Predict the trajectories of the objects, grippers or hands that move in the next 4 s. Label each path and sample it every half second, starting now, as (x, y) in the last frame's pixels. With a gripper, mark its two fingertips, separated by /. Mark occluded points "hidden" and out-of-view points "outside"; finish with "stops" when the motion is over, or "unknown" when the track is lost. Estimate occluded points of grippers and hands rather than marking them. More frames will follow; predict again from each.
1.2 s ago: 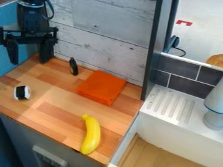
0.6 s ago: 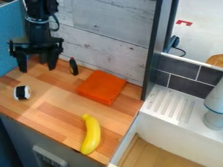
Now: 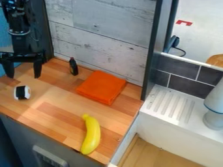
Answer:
black and white sushi roll: (22, 93) (22, 93) (22, 93) (23, 93) (48, 79) (85, 82) (112, 99) (115, 115) (117, 116)
black robot gripper: (11, 78)/(37, 78) (12, 85)/(33, 87) (13, 92)/(33, 95) (15, 96)/(32, 98) (42, 83)/(57, 85) (80, 86)/(94, 88) (106, 104)/(119, 106) (109, 120)/(123, 122) (110, 120)/(126, 123)

